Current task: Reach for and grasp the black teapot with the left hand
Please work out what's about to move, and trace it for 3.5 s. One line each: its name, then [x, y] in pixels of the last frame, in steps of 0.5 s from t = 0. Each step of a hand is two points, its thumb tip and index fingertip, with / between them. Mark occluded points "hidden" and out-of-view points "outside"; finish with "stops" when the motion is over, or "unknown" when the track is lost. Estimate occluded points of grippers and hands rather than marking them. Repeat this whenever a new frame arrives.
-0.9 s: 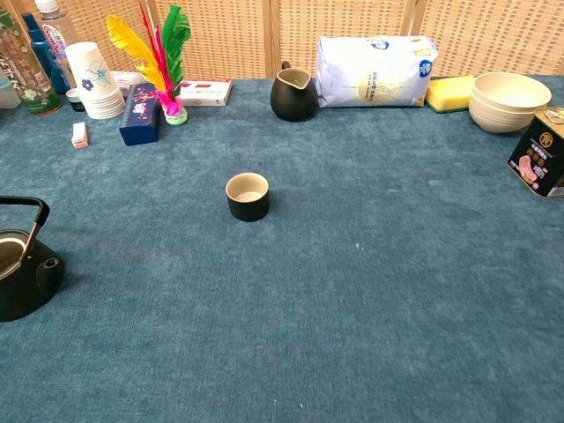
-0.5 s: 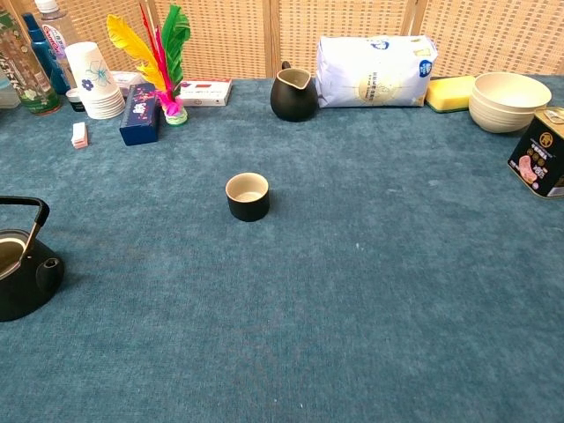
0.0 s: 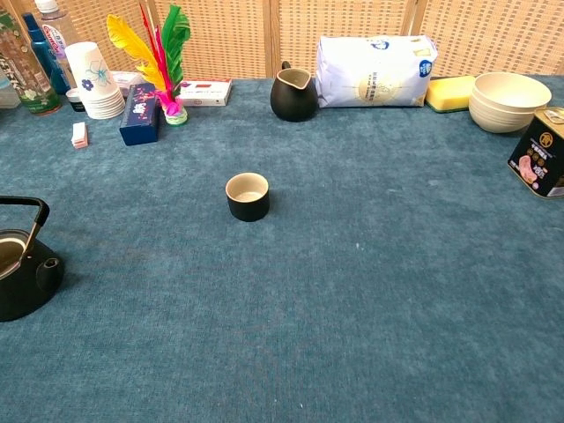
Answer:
black teapot: [16, 266] [16, 266] [16, 266] [19, 263] [21, 241] [22, 184] [45, 114] [69, 124]
left robot hand: outside [9, 219]/[70, 129] [22, 228]/[84, 145] [33, 224]/[66, 198] [25, 202]/[31, 198] [14, 131]/[31, 131] [25, 76]/[45, 72] [61, 84]/[82, 77]

